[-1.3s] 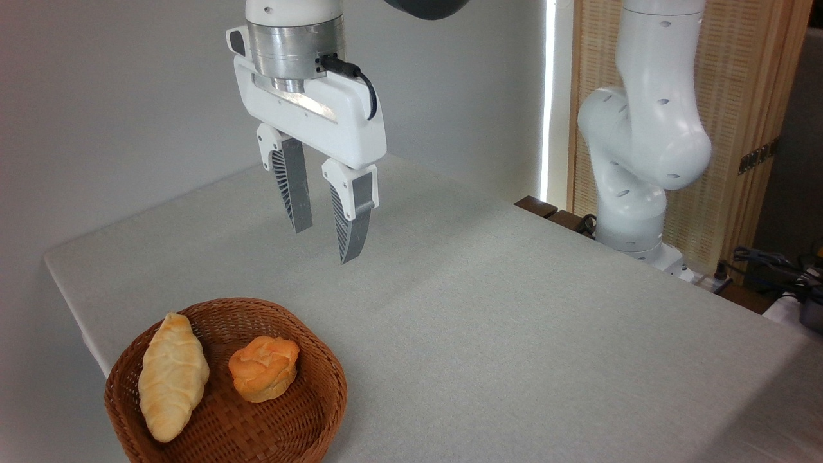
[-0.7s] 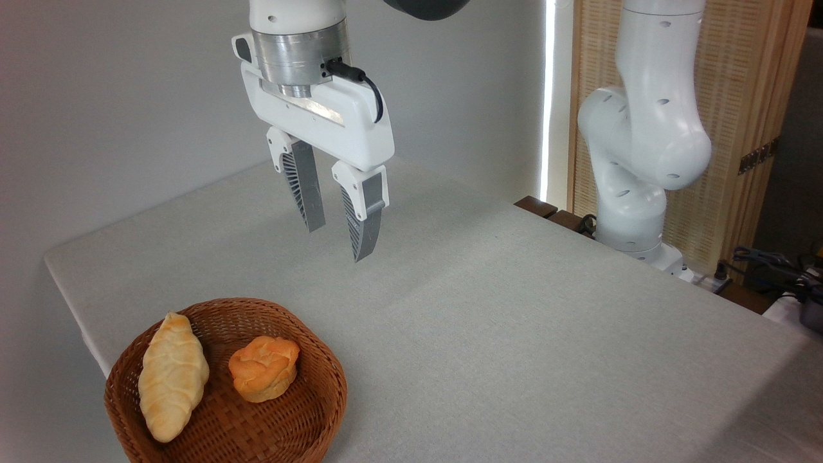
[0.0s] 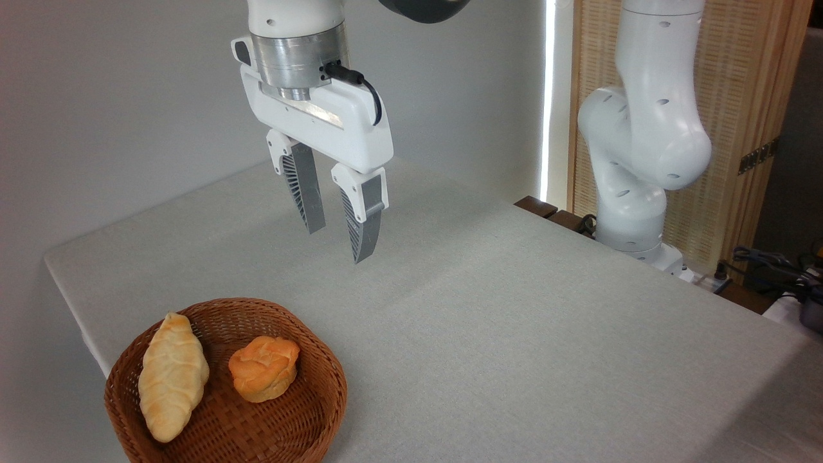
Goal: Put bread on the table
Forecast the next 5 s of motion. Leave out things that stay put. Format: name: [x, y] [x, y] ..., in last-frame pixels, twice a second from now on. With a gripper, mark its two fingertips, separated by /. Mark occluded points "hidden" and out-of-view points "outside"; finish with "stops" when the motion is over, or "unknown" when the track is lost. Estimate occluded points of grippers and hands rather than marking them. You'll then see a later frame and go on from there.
robot gripper: [316, 232]/[358, 264] [316, 232]/[358, 264] [316, 233]/[358, 264] [316, 233]/[358, 265] [317, 233]/[358, 265] [313, 238]/[352, 271] [301, 252]/[339, 287] [292, 268]/[329, 304] [292, 286]/[331, 324] [293, 293]/[336, 331] [293, 293]/[336, 331]

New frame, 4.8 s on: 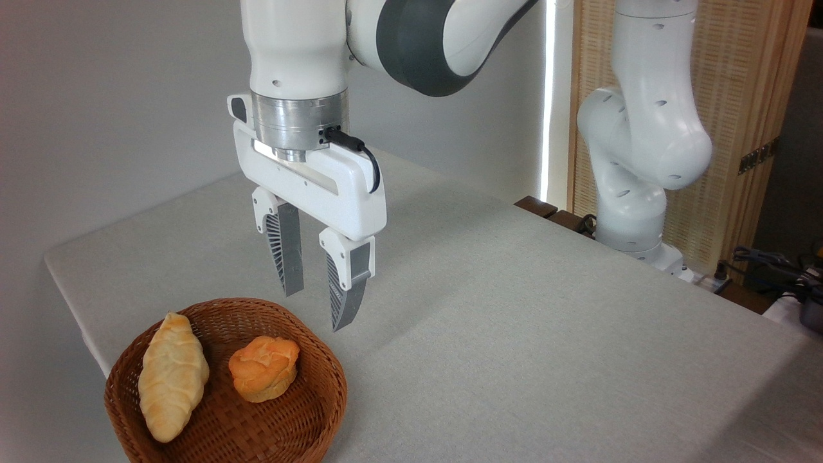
orange muffin-shaped bun: [264, 368] [264, 368] [264, 368] [263, 368] [261, 367] [259, 367] [261, 369] [260, 362] [251, 328] [312, 286] [329, 266]
robot gripper: [293, 293]/[336, 331] [288, 296]/[329, 334] [262, 312]/[298, 352] [248, 332]/[282, 371] [246, 343]/[278, 383] [245, 353]/[275, 392] [246, 356]/[271, 390] [246, 351]/[264, 377] [237, 315]/[255, 342] [298, 279]/[318, 299] [315, 261]/[336, 280]

